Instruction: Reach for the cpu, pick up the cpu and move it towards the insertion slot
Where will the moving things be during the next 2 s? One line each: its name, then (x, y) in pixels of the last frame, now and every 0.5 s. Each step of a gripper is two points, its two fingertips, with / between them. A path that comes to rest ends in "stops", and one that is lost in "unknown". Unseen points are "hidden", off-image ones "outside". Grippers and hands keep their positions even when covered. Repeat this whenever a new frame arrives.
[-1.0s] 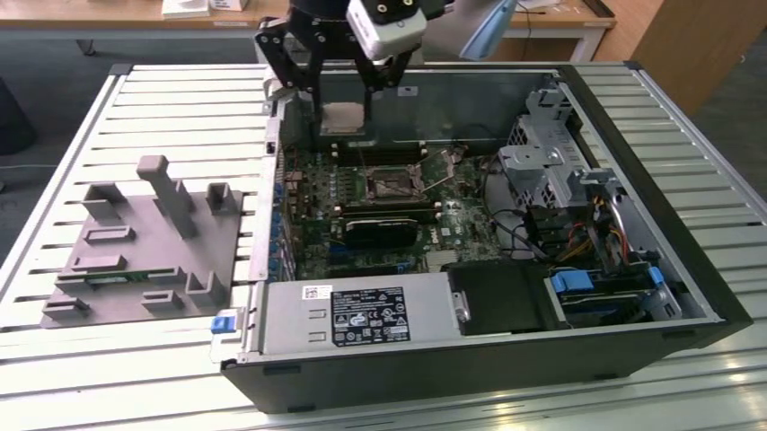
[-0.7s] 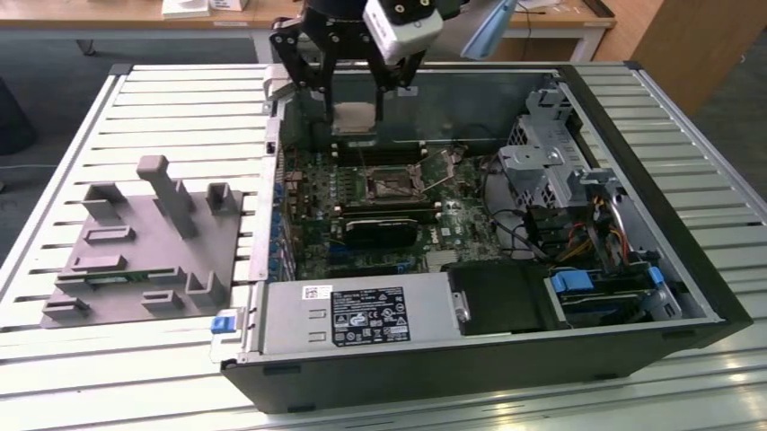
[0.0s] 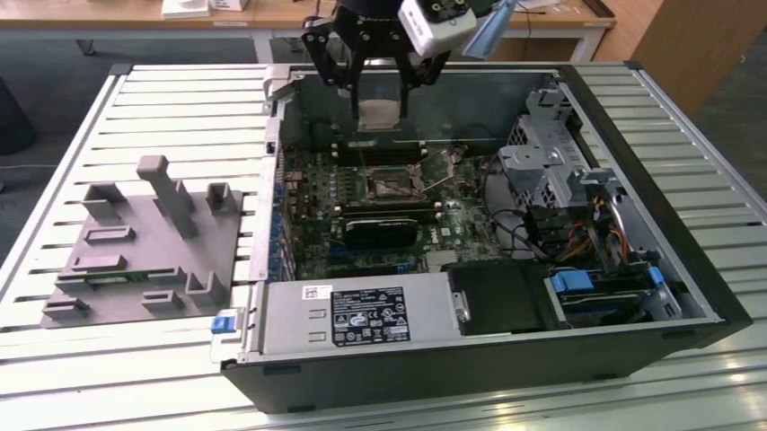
silver CPU chip: (379, 114) (390, 111) (401, 108) (410, 105) (418, 103)
gripper: (402, 113)/(363, 114) (413, 111)/(374, 111) (423, 108)/(385, 109) (432, 105)/(394, 106) (440, 102)/(403, 104)

